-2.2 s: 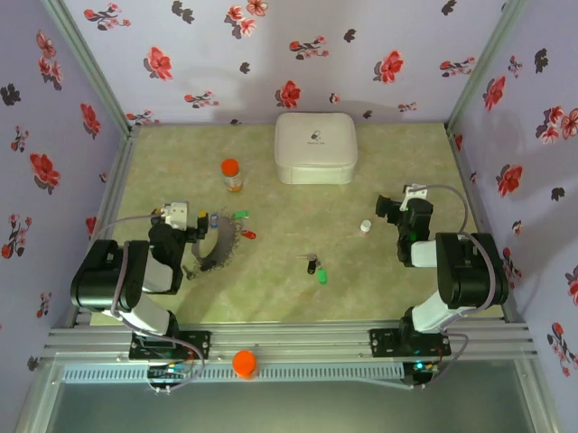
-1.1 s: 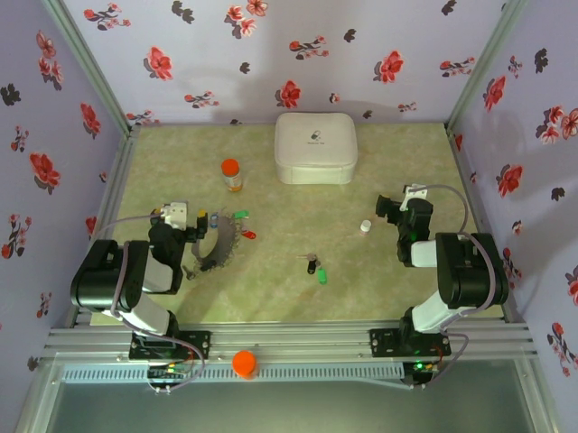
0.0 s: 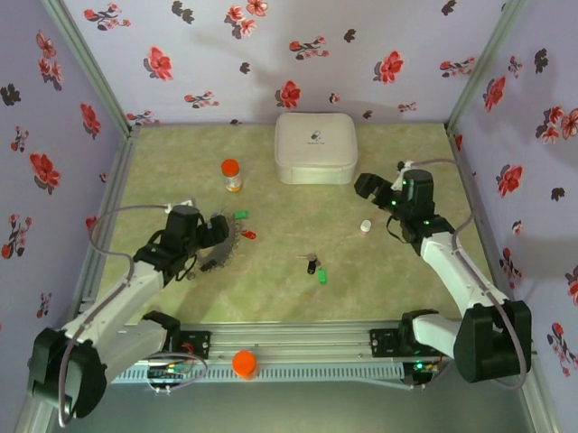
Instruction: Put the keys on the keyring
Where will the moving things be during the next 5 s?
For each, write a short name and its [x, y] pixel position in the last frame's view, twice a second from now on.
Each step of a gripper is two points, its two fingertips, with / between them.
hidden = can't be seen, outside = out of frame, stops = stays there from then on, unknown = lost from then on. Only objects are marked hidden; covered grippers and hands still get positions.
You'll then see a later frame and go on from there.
robot's left gripper: [190, 232]/[220, 222] [185, 253]/[212, 238] [194, 246]/[217, 235] [211, 252]/[233, 244] [213, 250]/[233, 248] [223, 262]/[235, 260] [219, 270]/[230, 262] [222, 266]/[229, 260] stops
robot's right gripper: [361, 179]/[384, 191] [319, 207]/[343, 212] [323, 202]/[348, 207] [328, 200]/[352, 204] [318, 210]/[343, 212] stops

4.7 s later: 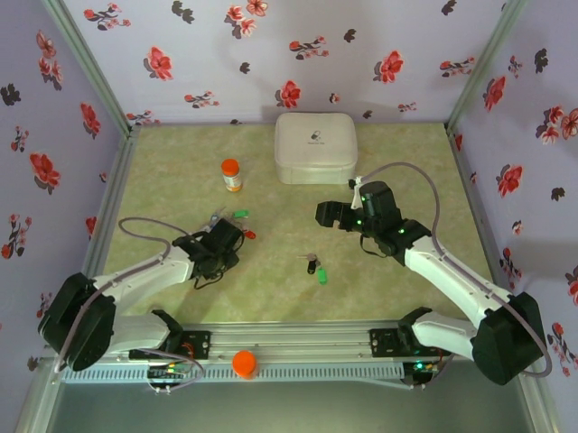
robot's left gripper: [219, 265]/[229, 258] [220, 264]/[229, 257] [219, 266]/[228, 258] [221, 262]/[227, 257] [223, 260]/[225, 258] [210, 246]/[216, 243] [217, 270]/[223, 266] [214, 262]/[219, 258] [212, 263]/[218, 258] [203, 261]/[210, 255] [194, 266]/[200, 264]

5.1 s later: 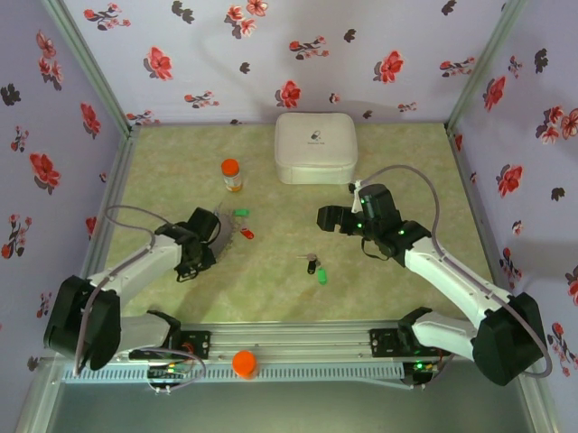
large metal keyring with tagged keys: [214, 239] [214, 239] [214, 239] [212, 238] [224, 246] [235, 252] stops
robot's left gripper: [194, 267]/[200, 264] [194, 265]/[204, 263] [192, 263]/[201, 261] [197, 260]/[197, 260] [227, 260]/[227, 260] [255, 274]/[255, 274] [244, 279]/[250, 274] [224, 266]/[229, 261] [220, 262]/[226, 258] stops
robot's right gripper: [321, 215]/[347, 217] [321, 215]/[347, 217] [321, 216]/[348, 218] [322, 217]/[348, 219] [317, 221]/[343, 221] [292, 254]/[307, 245] [284, 258]/[295, 251] [262, 272]/[275, 268] [255, 279]/[266, 277] [255, 277]/[263, 275] [257, 276]/[260, 275]

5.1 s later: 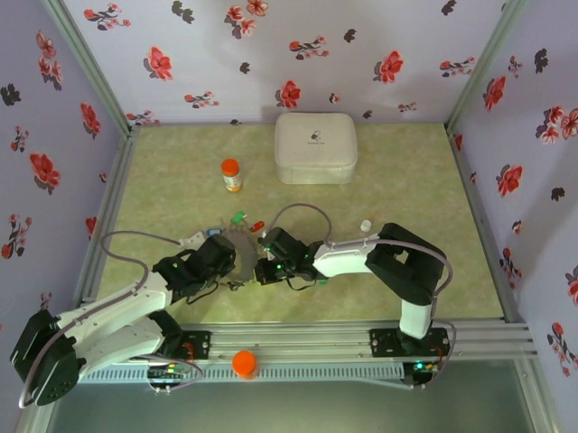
large metal keyring with tagged keys: [238, 253] [247, 253] [278, 250] [282, 251] [275, 256] [273, 258] [273, 258] [275, 257] [275, 261] [276, 262] [275, 266]
robot's left gripper: [220, 263]/[226, 259] [215, 250]/[227, 245] [234, 213]/[248, 221] [270, 231]/[272, 237] [270, 236]/[272, 242] [271, 239]/[272, 245] [270, 240]/[272, 248] [271, 241]/[273, 250] [272, 245]/[274, 251] [273, 249]/[273, 249] [276, 255]/[276, 255]
robot's right gripper: [258, 275]/[258, 275] [266, 267]/[266, 267] [281, 232]/[281, 232] [278, 234]/[279, 234] [278, 237]/[278, 237] [273, 245]/[273, 244] [274, 245]/[274, 245] [278, 243]/[278, 243] [275, 248]/[275, 248] [275, 248]/[275, 248] [284, 255]/[284, 243]

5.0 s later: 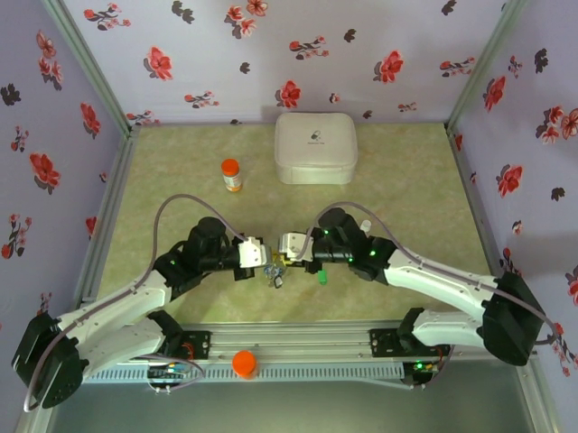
key with green tag: [322, 272] [322, 272] [322, 272] [322, 272] [322, 272] [322, 272] [322, 272] [322, 272] [322, 272] [323, 267] [312, 264]
robot's left gripper: [276, 255]/[276, 255] [277, 257]/[277, 257] [277, 255]/[277, 256] [278, 256]/[278, 256] [276, 253]/[276, 253] [273, 248]/[273, 248] [264, 248]/[264, 248] stops
robot's right gripper: [283, 255]/[284, 243] [286, 258]/[286, 252] [284, 254]/[284, 254] [282, 257]/[282, 257] [299, 248]/[306, 236] [317, 247]/[327, 244] [317, 262]/[328, 260] [314, 266]/[322, 264] [319, 268]/[322, 267] [321, 262]/[321, 262] [313, 258]/[313, 258]

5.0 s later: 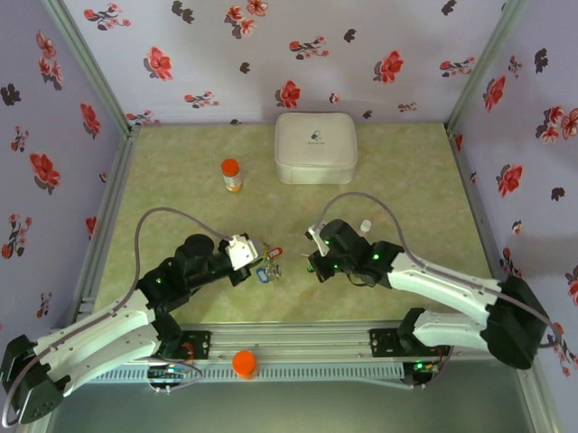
key with green tag: [312, 264] hidden hidden [338, 279] stops
robot's right gripper: [313, 258]/[313, 258] [335, 255]/[335, 255] [339, 267]/[343, 266] [322, 261]/[334, 256] [322, 261]/[331, 257] [322, 260]/[329, 257] [334, 268]/[344, 267] stops

